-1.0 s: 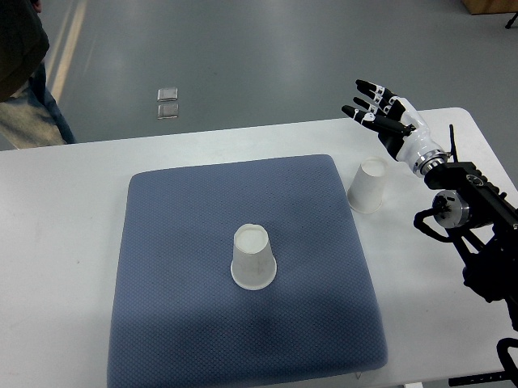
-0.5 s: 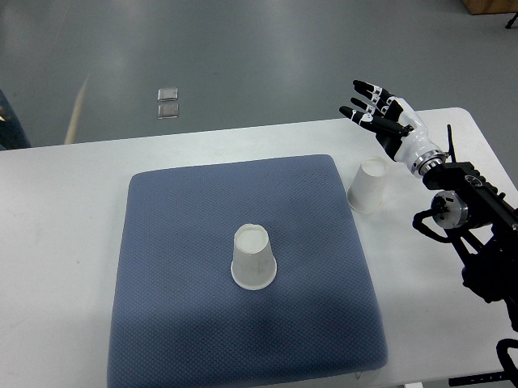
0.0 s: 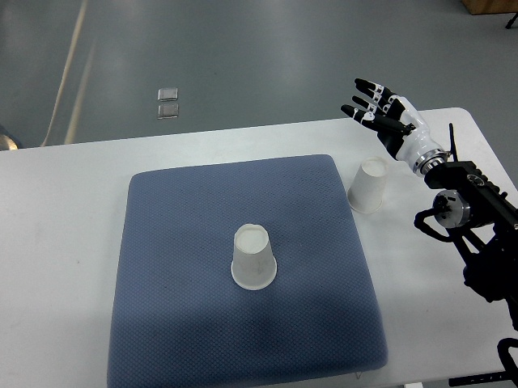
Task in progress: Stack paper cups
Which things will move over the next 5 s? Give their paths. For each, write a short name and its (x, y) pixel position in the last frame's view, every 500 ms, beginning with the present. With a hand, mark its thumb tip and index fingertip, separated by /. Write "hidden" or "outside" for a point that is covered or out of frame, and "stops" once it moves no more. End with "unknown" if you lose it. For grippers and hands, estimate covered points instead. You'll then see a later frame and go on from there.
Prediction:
white paper cup: (367, 186) (367, 186) (367, 186) (367, 186) (367, 186) (367, 186) (367, 185) (367, 185) (368, 183) (367, 155) (297, 134)
black and white robot hand: (342, 108)/(356, 81) (343, 106)/(357, 79) (342, 115)/(346, 76) (355, 166)/(338, 122) (371, 186)/(349, 147) (379, 184)/(356, 147) (378, 187)/(355, 153) (378, 190)/(357, 159) (377, 188)/(358, 160) (377, 160)/(358, 132) (316, 139)/(286, 102)

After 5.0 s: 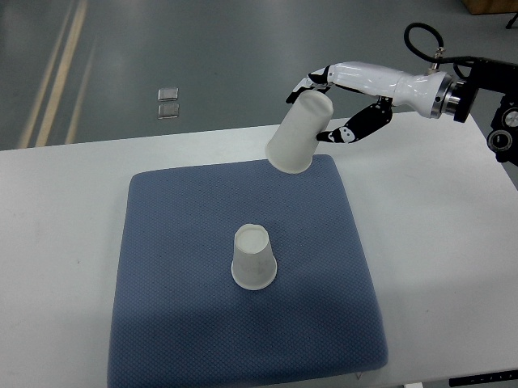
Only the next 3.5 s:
white paper cup: (298, 133) (258, 183) (244, 207) (249, 220) (252, 234) (253, 249) stops
black and white robot hand: (317, 137)/(287, 101) (279, 184)/(239, 156) (265, 207)/(221, 185) (269, 219)/(224, 199) (274, 226)/(227, 205) (281, 229)/(229, 204) (275, 170)/(242, 125) (299, 122)/(302, 84)

